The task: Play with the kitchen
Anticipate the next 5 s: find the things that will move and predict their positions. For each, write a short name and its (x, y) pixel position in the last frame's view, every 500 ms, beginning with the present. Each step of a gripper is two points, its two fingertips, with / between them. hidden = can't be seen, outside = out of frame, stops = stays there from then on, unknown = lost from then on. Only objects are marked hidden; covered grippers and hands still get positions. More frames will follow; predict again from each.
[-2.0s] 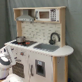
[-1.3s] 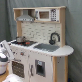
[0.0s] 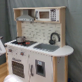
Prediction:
gripper: (3, 38)/(7, 45) (0, 37)/(4, 44) outside/(1, 44) outside outside (1, 32)/(2, 40) (4, 28)/(4, 36) (7, 25)/(7, 32) (11, 23)/(10, 30) (13, 23)/(12, 31) (15, 26)/(13, 33)

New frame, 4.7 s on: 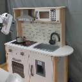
gripper: (14, 24)/(12, 31) (16, 27)/(13, 34) (18, 30)/(14, 36) (20, 32)/(16, 37) (20, 34)/(16, 39) (20, 36)/(16, 40) (20, 37)/(16, 41) stops

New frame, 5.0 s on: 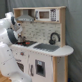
small silver pot: (21, 39) (21, 39) (21, 39) (21, 39) (21, 39) (21, 39) hidden hidden hidden (17, 35) (20, 35)
gripper: (20, 37)/(16, 40) (20, 38)/(16, 41) (21, 38)/(17, 41) (21, 37)/(17, 40) (21, 37)/(17, 41) (20, 39)/(17, 42) (21, 40)/(17, 42) (17, 40)/(17, 40) (13, 39)/(13, 39) (12, 35)/(12, 35) (18, 33)/(18, 33)

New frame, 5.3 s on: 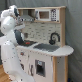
small silver pot: (24, 35) (25, 37) (26, 38) (25, 40) (25, 41) hidden hidden hidden (37, 40) (40, 43) (43, 45)
gripper: (20, 34)/(20, 34) (22, 35)/(22, 35) (22, 37)/(22, 37) (21, 38)/(21, 38) (21, 39)/(21, 39) (22, 39)/(22, 39) (24, 38)/(24, 38) (28, 39)/(28, 39) (33, 40)/(33, 40) (36, 42)/(36, 42) (38, 45)/(38, 45)

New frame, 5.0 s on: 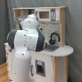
small silver pot: (43, 45) (46, 46) (47, 47) (46, 48) (45, 47) stops
gripper: (38, 45)/(38, 45) (41, 46)/(41, 46) (43, 47)/(43, 47) (42, 48)/(42, 48) (44, 46)/(39, 49) (42, 44)/(38, 48) (38, 41)/(34, 44) (34, 38)/(29, 41) (30, 36)/(26, 39) (26, 33)/(22, 37) (22, 29)/(19, 34)

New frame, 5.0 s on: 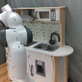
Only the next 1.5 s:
gripper: (22, 29)/(19, 34) (19, 27)/(17, 32) (17, 25)/(15, 30) (15, 24)/(14, 29)

